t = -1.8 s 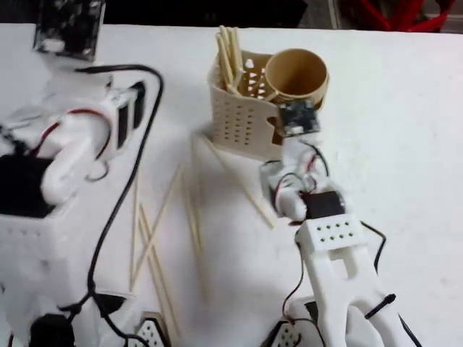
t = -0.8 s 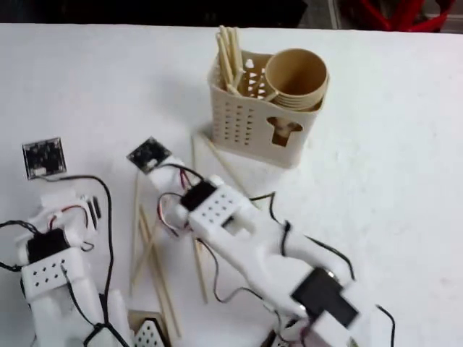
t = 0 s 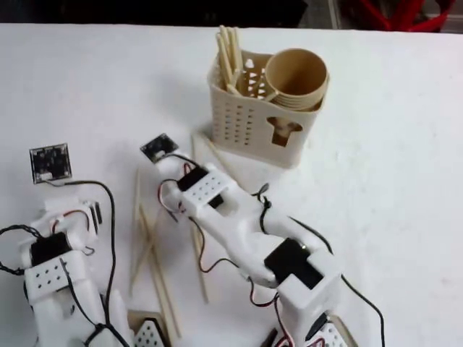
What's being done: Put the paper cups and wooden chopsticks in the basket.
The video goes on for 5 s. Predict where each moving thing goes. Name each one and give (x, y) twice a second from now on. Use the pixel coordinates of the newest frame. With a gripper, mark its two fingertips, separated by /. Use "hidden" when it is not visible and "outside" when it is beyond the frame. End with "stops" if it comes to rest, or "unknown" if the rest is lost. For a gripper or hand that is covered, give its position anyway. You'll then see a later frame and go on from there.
wooden chopstick: (195, 237) (201, 243) (204, 215) (203, 136) (215, 56) (241, 37) (252, 42) (258, 63) (261, 78) stops
wooden chopstick: (198, 194) (205, 222) (209, 208) (206, 129) (217, 51) (241, 37) (236, 72) (232, 86) (230, 90) stops
left gripper: (93, 220)/(85, 221) (93, 220)/(85, 222) (93, 220)/(85, 222) (93, 220)/(85, 222) (93, 220)/(85, 222) (93, 220)/(85, 222) (93, 220)/(85, 222) (92, 221)/(84, 223) (84, 225)/(76, 227) (71, 230)/(64, 233) (69, 231)/(61, 233)
right gripper: (184, 227)/(206, 213) (188, 225)/(201, 216) (192, 196)/(199, 191) (196, 126)/(204, 123) (211, 47)/(221, 46) (242, 13)/(251, 13) (251, 21)/(276, 22) (215, 116)/(241, 108) (181, 205)/(203, 191) (159, 242)/(181, 227) (138, 254)/(161, 239)

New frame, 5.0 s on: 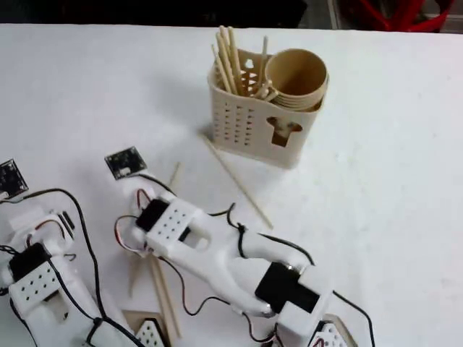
wooden chopstick: (156, 225) (156, 225) (161, 224) (158, 224) (174, 223) (178, 222) (202, 226) (202, 226) (207, 225) (207, 209) (200, 182)
wooden chopstick: (160, 270) (160, 270) (165, 270) (165, 271) (168, 270) (176, 268) (195, 259) (195, 259) (198, 256) (200, 236) (199, 204)
wooden chopstick: (135, 233) (135, 233) (138, 233) (138, 233) (138, 233) (153, 231) (176, 218) stops
wooden chopstick: (156, 280) (156, 280) (161, 280) (161, 280) (163, 280) (163, 280) (179, 282) (179, 280) (179, 277) stops
right gripper: (138, 254)/(161, 239) (136, 260)/(158, 244) (147, 245)/(166, 233) (136, 251)/(161, 235) (131, 254)/(166, 234) (145, 240)/(178, 220) (171, 221)/(203, 203) (182, 217)/(209, 200) (195, 209)/(216, 196) (197, 190)/(213, 182) (191, 167)/(204, 161)

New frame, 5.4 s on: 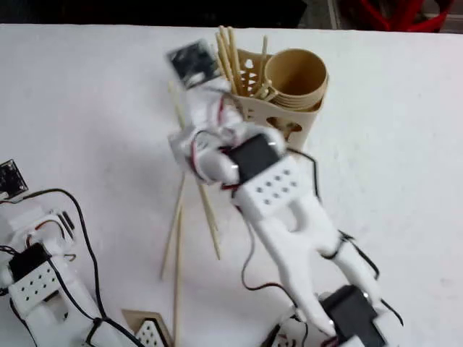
wooden chopstick: (194, 160) (211, 61) (243, 22) (239, 53) (237, 78) stops
wooden chopstick: (199, 179) (210, 81) (241, 33) (244, 56) (246, 75) stops
wooden chopstick: (237, 181) (237, 181) (237, 181) (237, 181) (237, 181) (237, 181) (237, 181) (237, 181) (232, 180) (213, 155) (204, 78)
right gripper: (187, 147)/(196, 145) (206, 40)/(217, 40) (248, 4)/(257, 4) (249, 15)/(269, 12) (249, 40)/(277, 36) (233, 140)/(257, 131) (227, 190)/(248, 178) (231, 191)/(245, 181) (230, 185)/(237, 180) (214, 164)/(221, 160) (207, 92)/(215, 89)

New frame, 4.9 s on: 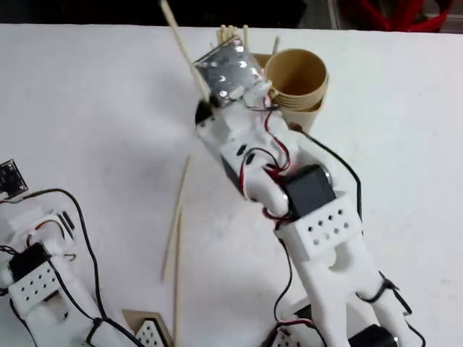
wooden chopstick: (200, 82) (219, 64) (235, 54) (235, 76) stops
wooden chopstick: (176, 218) (176, 218) (176, 218) (176, 218) (176, 218) (176, 218) (176, 218) (173, 212) (170, 201) (166, 189) (152, 150)
wooden chopstick: (179, 275) (179, 275) (179, 275) (179, 275) (179, 275) (179, 275) (179, 275) (173, 272) (163, 265) (153, 259) (17, 252)
left gripper: (69, 231)/(61, 233) (68, 229)/(61, 232) (67, 228)/(60, 231) (66, 224)/(59, 227) (79, 213)/(71, 216) (132, 216)/(120, 213) (170, 225)/(151, 217) (176, 217)/(158, 209) (172, 205)/(160, 200) (169, 193)/(163, 191) (155, 155)/(148, 153)
right gripper: (204, 99)/(212, 95) (218, 64)/(226, 61) (230, 40)/(241, 37) (234, 82)/(254, 75) (238, 167)/(246, 165) (258, 157)/(267, 157) (265, 153)/(274, 153) stops

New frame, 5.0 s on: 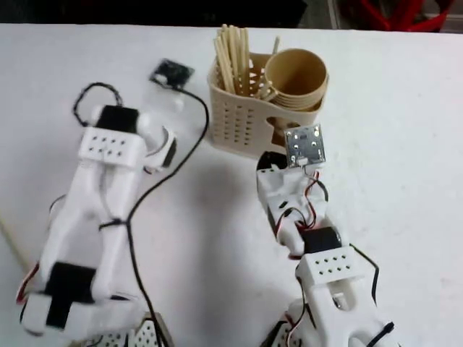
wooden chopstick: (152, 150) (158, 72) (233, 22) (250, 42) (242, 71) (241, 77) stops
left gripper: (155, 155)/(148, 153) (162, 85)/(153, 82) (236, 9)/(229, 6) (265, 26)/(243, 12) (178, 59)/(152, 53) (89, 141)/(74, 148) (0, 235)/(0, 257) (1, 229)/(0, 245) (3, 224)/(0, 232) (10, 204)/(6, 207) (47, 127)/(40, 129)

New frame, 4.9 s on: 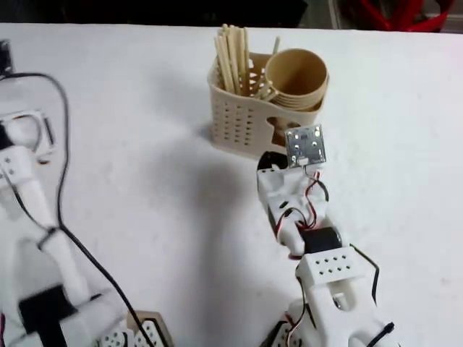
wooden chopstick: hidden (84, 67) (156, 52) (217, 40) (232, 48) (235, 75) stops
left gripper: (38, 143)/(30, 146) (87, 61)/(79, 61) (159, 37)/(151, 36) (221, 18)/(212, 16) (237, 24)/(218, 19) (226, 51)/(202, 47) (200, 104)/(179, 99) (174, 157)/(156, 152) (154, 182)/(138, 178) (148, 210)/(134, 205) (145, 219)/(131, 215)

